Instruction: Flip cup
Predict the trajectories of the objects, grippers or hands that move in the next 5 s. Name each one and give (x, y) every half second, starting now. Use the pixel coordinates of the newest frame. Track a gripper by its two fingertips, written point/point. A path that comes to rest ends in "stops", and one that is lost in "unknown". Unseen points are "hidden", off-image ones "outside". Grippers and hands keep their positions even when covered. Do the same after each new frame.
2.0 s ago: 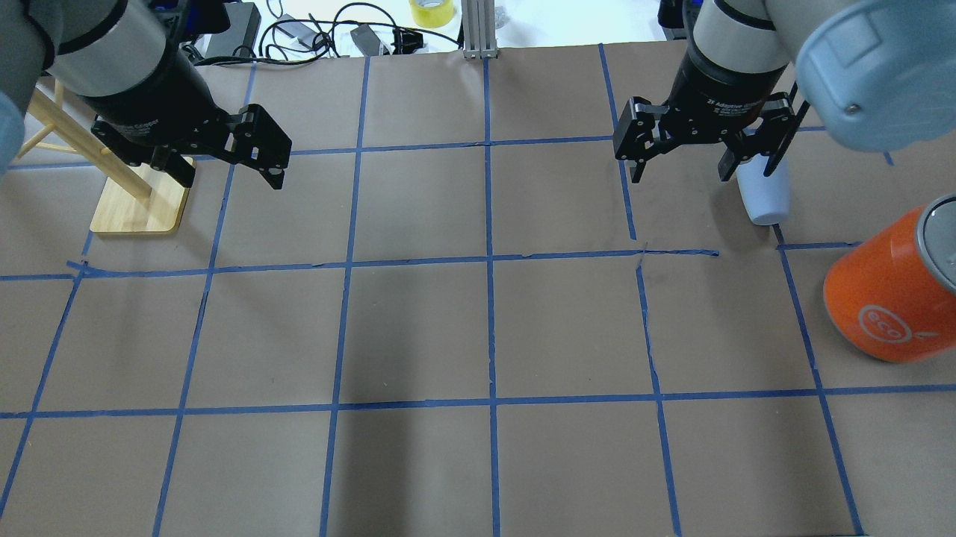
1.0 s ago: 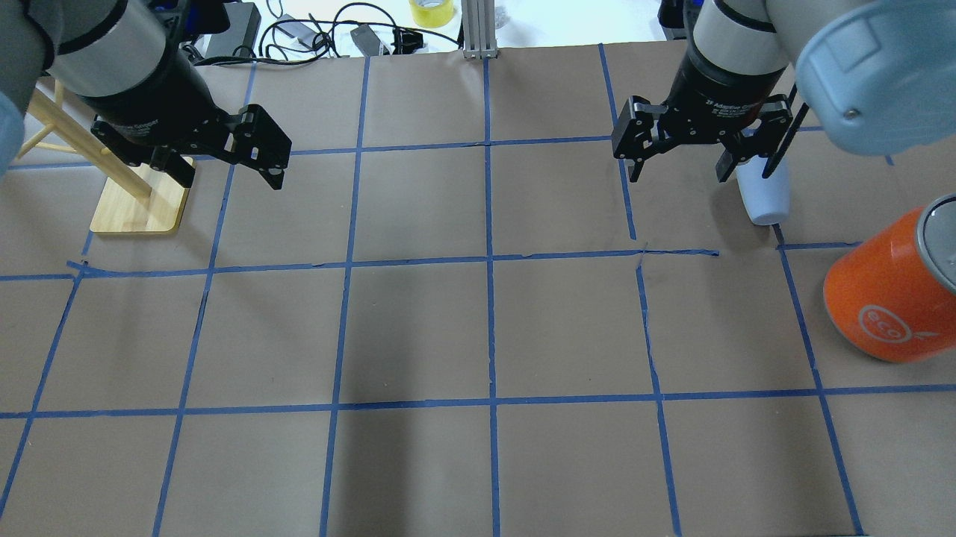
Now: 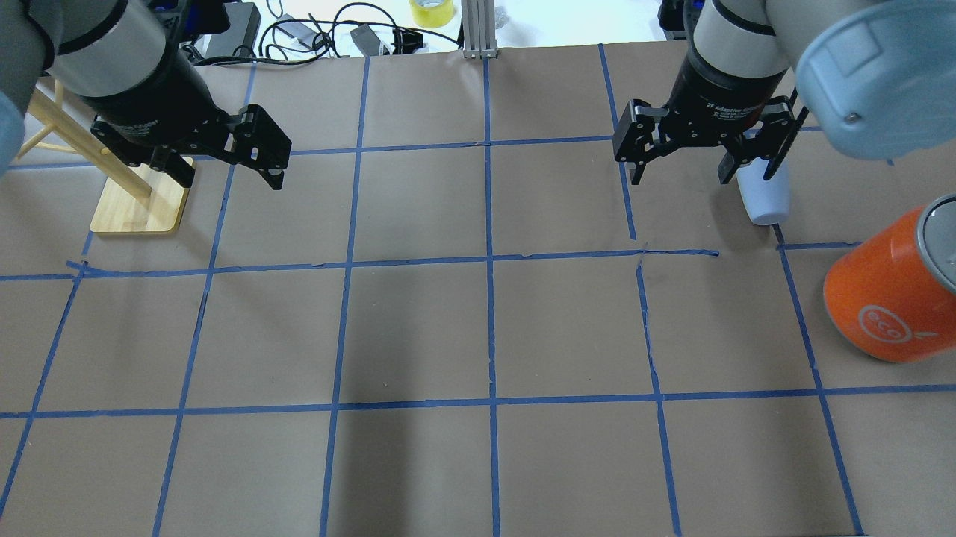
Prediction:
light blue cup: (763, 188) (763, 188) (763, 188) (763, 188) (763, 188) (763, 188) (757, 184) (722, 172) (620, 169) (522, 184) (463, 200)
robot's right gripper: (638, 178)/(719, 177) (639, 172)/(720, 171) (704, 126)/(782, 131) (768, 127)/(836, 137) (763, 160)/(820, 164) (748, 184)/(800, 186) (741, 187)/(784, 190) (703, 169)/(745, 163) (592, 179)/(627, 157) (516, 205)/(531, 168) (459, 222)/(459, 181)

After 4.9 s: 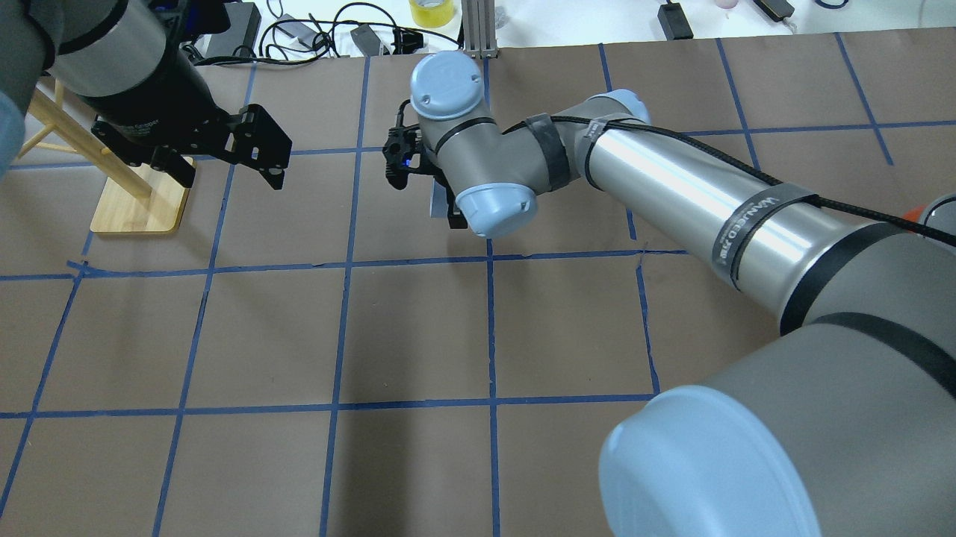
light blue cup: (465, 197) (453, 223) (448, 238) stops
robot's left gripper: (196, 181)/(277, 182) (195, 181)/(277, 182) (196, 182)/(277, 182) (198, 186)/(279, 187) (217, 182)/(294, 179) (272, 166)/(335, 146) (312, 162)/(353, 133) (334, 182)/(360, 158) (365, 182)/(380, 162) (378, 193)/(389, 172) (390, 216)/(399, 187)
robot's right gripper: (466, 219)/(467, 178) (447, 246)/(444, 206) (454, 260)/(450, 217) (457, 257)/(454, 209) (514, 215)/(517, 163) (600, 171)/(614, 114) (701, 141)/(733, 86) (742, 116)/(804, 75) (719, 91)/(800, 84) (680, 84)/(762, 98) (674, 87)/(755, 102)

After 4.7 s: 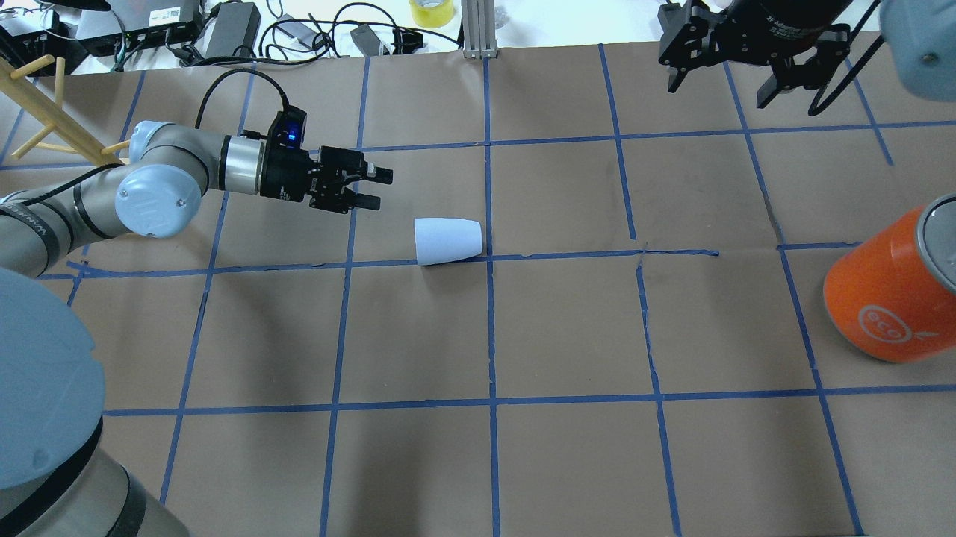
light blue cup: (448, 240) (448, 240) (448, 240) (448, 240) (448, 240) (450, 238) (452, 235) (451, 227) (405, 200) (325, 186) (267, 177)
robot's left gripper: (380, 202)/(392, 177) (393, 219)/(401, 189) (405, 228)/(413, 200) (415, 233)/(423, 203) (425, 234)/(432, 209) (433, 226)/(439, 208) (436, 215)/(437, 213) (437, 207)/(437, 206) (402, 177)/(403, 176) (329, 164)/(332, 163) (272, 154)/(275, 154)

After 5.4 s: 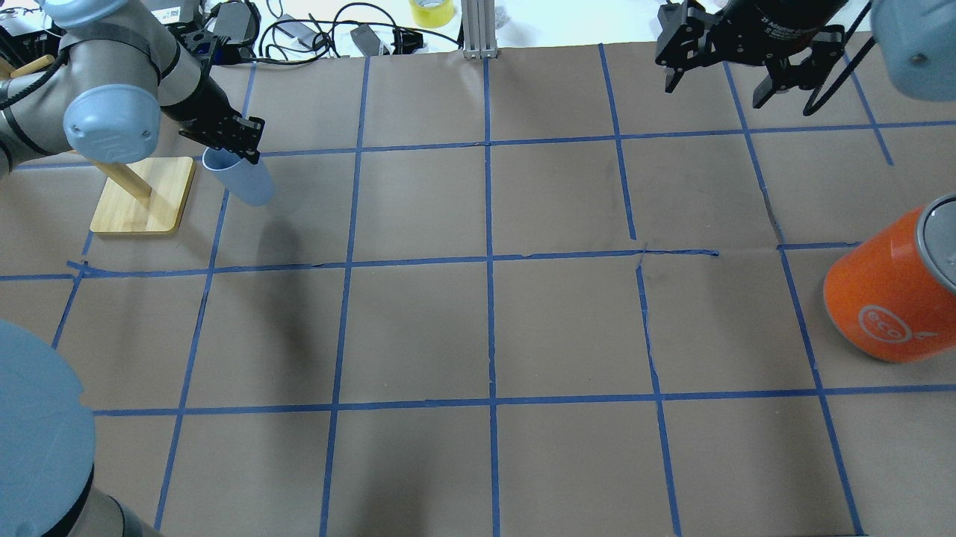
robot's left gripper: (253, 158)/(256, 158) (253, 161)/(255, 162) (259, 169)/(261, 170) (257, 173)/(269, 175) (244, 170)/(282, 172) (239, 156)/(289, 158) (219, 165)/(281, 166) (231, 178)/(304, 183) (199, 176)/(280, 184) (186, 149)/(267, 156) (200, 139)/(279, 146)
robot's right gripper: (673, 86)/(753, 100) (673, 86)/(752, 101) (672, 86)/(752, 101) (672, 87)/(751, 101) (674, 85)/(755, 99) (679, 89)/(761, 102) (679, 96)/(761, 109) (679, 97)/(761, 110) (679, 97)/(762, 110) (678, 104)/(761, 110) (678, 115)/(759, 116)

